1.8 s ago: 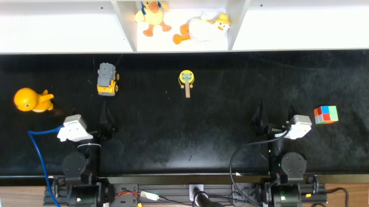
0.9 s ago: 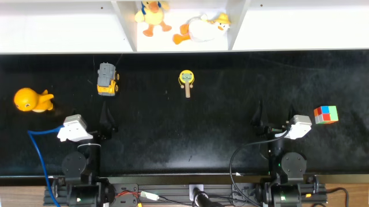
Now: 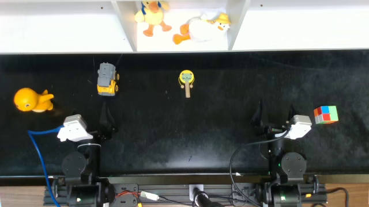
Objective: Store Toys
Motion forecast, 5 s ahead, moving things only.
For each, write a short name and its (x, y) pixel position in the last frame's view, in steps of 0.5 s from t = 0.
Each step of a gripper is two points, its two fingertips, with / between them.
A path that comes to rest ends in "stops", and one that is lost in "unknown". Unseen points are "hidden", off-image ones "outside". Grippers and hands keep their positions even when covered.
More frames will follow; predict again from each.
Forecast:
orange dinosaur toy: (33, 101) (33, 101) (33, 101) (33, 101) (33, 101) (33, 101) (33, 101) (34, 101) (34, 101) (33, 100) (30, 74)
robot's left gripper: (77, 108)/(105, 102) (77, 108)/(105, 102) (76, 107)/(104, 101) (60, 109)/(91, 100) outside/(19, 49) outside/(2, 69) (3, 98)/(34, 88) (9, 107)/(39, 98) (17, 104)/(42, 97) (22, 100)/(36, 97) (20, 78)/(29, 76)

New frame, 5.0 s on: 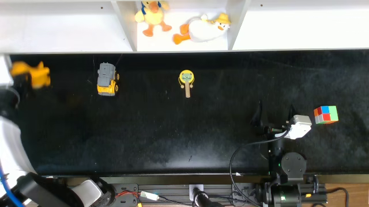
orange dinosaur toy: (30, 74) (38, 32) (40, 24) stops
robot's left gripper: (20, 78)/(29, 76) (28, 33)/(38, 33) (29, 24)/(39, 23) (32, 25)/(41, 24) (28, 23)/(35, 22) (30, 24)/(43, 21) (21, 25)/(51, 19) (22, 37)/(53, 30) (70, 53)/(102, 53) (93, 79)/(121, 80) (96, 87)/(123, 86)

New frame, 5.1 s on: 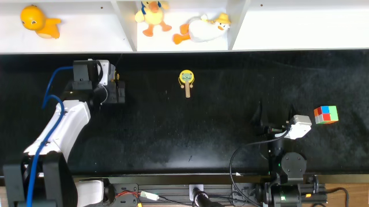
yellow and grey toy truck: (107, 79) (107, 79) (107, 79) (104, 76) (100, 68) (101, 53) (101, 39) (101, 31) stops
robot's left gripper: (97, 89)/(123, 88) (100, 88)/(120, 87) (102, 87)/(117, 87) (101, 91)/(117, 90) (91, 74)/(108, 73) (93, 53)/(109, 52) (92, 39)/(109, 39) (94, 39)/(110, 39) (88, 38)/(116, 39) (76, 62)/(111, 65) (73, 101)/(109, 103)

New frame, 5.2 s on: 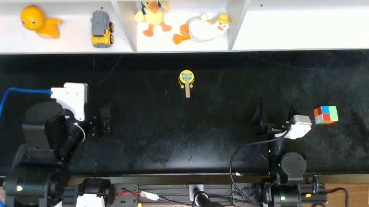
robot's left gripper: (75, 103)/(111, 105) (70, 112)/(103, 109) (83, 108)/(111, 105) stops
robot's right gripper: (261, 101)/(291, 104) (261, 101)/(291, 104) (261, 101)/(291, 104) (261, 101)/(291, 104) (261, 101)/(291, 104) (261, 101)/(291, 104) (256, 102)/(286, 102) (261, 96)/(295, 96) (209, 68)/(242, 62) (171, 84)/(199, 79) (175, 90)/(199, 89)

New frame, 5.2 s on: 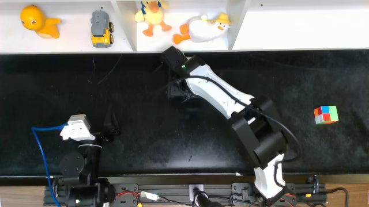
yellow rattle drum with wooden handle: hidden hidden hidden hidden hidden (306, 95) (302, 59) (285, 31) (276, 25) (269, 25) (262, 25)
robot's right gripper: (177, 93)/(196, 92) (178, 92)/(188, 91) (179, 93)/(183, 93) (184, 104)/(187, 104) (229, 120)/(234, 121) (290, 113)/(294, 116) (296, 73)/(300, 74) (278, 41)/(282, 41) (260, 35)/(264, 35) (260, 35)/(264, 34) (250, 45)/(277, 48)

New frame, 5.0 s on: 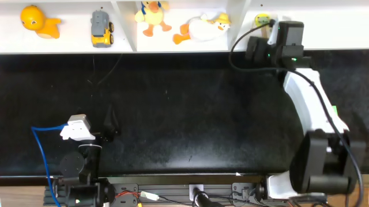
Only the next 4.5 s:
multicoloured puzzle cube: (326, 114) hidden (326, 114) (326, 114) (326, 114) (326, 114) (326, 114) (325, 116) (321, 118) (318, 120)
robot's right gripper: (250, 45)/(277, 48) (300, 70)/(326, 95) (349, 128)/(355, 168) (352, 100)/(360, 133) (329, 96)/(342, 124) (325, 104)/(335, 131) (322, 105)/(332, 130) (324, 111)/(331, 127) (320, 115)/(326, 128) (335, 96)/(346, 110)

